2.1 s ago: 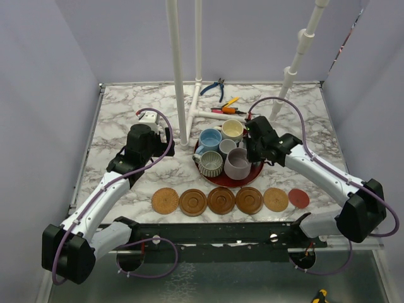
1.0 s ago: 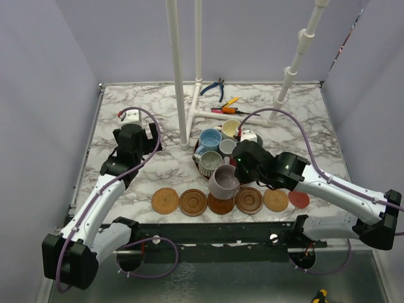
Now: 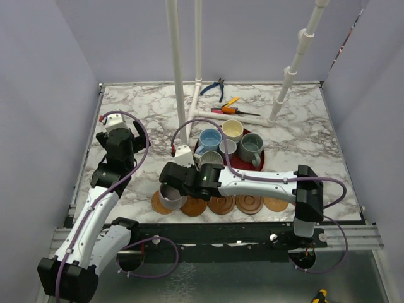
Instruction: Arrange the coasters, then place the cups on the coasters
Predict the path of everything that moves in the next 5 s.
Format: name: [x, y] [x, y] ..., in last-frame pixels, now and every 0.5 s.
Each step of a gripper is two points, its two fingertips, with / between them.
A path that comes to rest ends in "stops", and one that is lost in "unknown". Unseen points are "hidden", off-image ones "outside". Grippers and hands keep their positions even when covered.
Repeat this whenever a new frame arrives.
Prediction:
lilac mug: [172, 195] [169, 196] [165, 196] stops
robot's right gripper: [183, 185]/[184, 184] [169, 188]/[170, 187] [173, 189]/[174, 188] [172, 189]/[173, 189] [173, 190]/[173, 190] [173, 190]/[173, 190] [173, 189]/[174, 189] [173, 189]/[174, 189] [173, 189]/[174, 189] [172, 189]/[174, 188] [166, 187]/[176, 183]

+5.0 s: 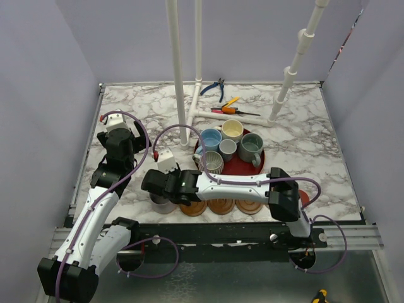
robot's left gripper: [119, 139]/[143, 132] [119, 140]/[143, 133] [122, 140]/[145, 134] [123, 140]/[147, 135] [124, 140]/[148, 135] stops
robot's right gripper: [166, 187]/[176, 183] [182, 182]/[199, 175] [234, 138]/[251, 141] [242, 133]/[255, 135] [243, 137]/[252, 138] [241, 140]/[247, 140] [243, 142]/[243, 142] [243, 153]/[244, 153] [239, 152]/[251, 149] [245, 147]/[261, 156] [252, 148]/[266, 159]

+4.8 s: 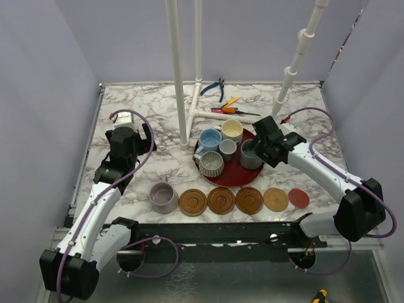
grey-green mug: [251, 155] [251, 155] [246, 154] [246, 158] [245, 162] [246, 162] [246, 162] [243, 164] [243, 163] [244, 161] [206, 189]
robot's right gripper: [252, 149]/[267, 160] [250, 149]/[263, 159] [255, 157]/[257, 158] [261, 151]/[261, 151] [256, 155]/[256, 155] [251, 153]/[263, 151] [252, 159]/[262, 162] [252, 165]/[256, 166] [262, 161]/[262, 161] [259, 158]/[259, 158] [225, 183]/[225, 183]

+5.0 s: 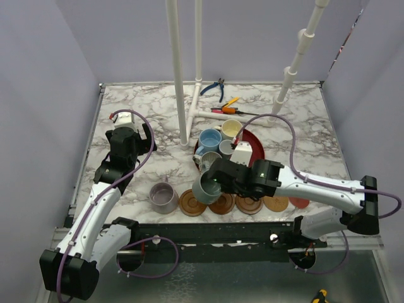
grey-green mug: [206, 189] [196, 194] [195, 196] [194, 198] stops
robot's right gripper: [224, 183]/[225, 183] [211, 189]/[211, 189] [209, 193]/[209, 193] [205, 193]/[205, 193] stops

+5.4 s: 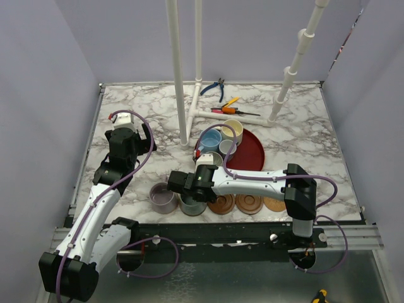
robot's left gripper: [128, 140]/[152, 136] [128, 140]/[152, 136] [130, 140]/[154, 136] [150, 141]/[172, 138] [177, 158]/[198, 156] [183, 167]/[204, 164] [185, 177]/[205, 174] [187, 176]/[207, 173] [189, 176]/[209, 173] [187, 175]/[208, 173] [173, 150]/[197, 150]
robot's right gripper: [204, 195]/[206, 195] [201, 194]/[209, 194] [197, 188]/[214, 187] [225, 151]/[242, 152] [246, 144]/[261, 147] [244, 144]/[258, 147] [244, 144]/[259, 147] [244, 144]/[259, 148] [244, 144]/[259, 148] [246, 144]/[260, 148] [246, 130]/[262, 131]

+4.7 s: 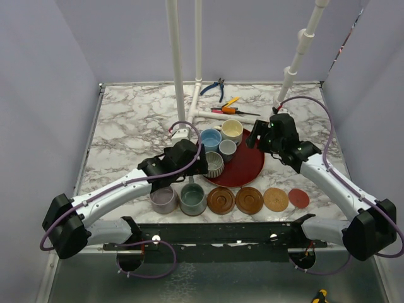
pale yellow mug: [232, 132] [232, 132] [232, 132] [236, 136] [243, 138] [251, 140] [246, 164] [239, 164] [237, 158] stops
robot's left gripper: [185, 166]/[207, 165] [157, 143]/[180, 142] [134, 141]/[157, 139] [135, 140]/[158, 138] [135, 140]/[158, 138] [139, 138]/[162, 137] [155, 130]/[179, 129] [187, 143]/[207, 141] [215, 157]/[235, 155] [225, 149]/[232, 149] [227, 151]/[228, 151]
robot's right gripper: [247, 140]/[262, 143] [242, 125]/[257, 123] [238, 126]/[249, 123] [241, 128]/[241, 128] [259, 128]/[259, 128] [268, 137]/[268, 137] [262, 164]/[263, 164] [255, 167]/[255, 167] [251, 161]/[251, 161] stops

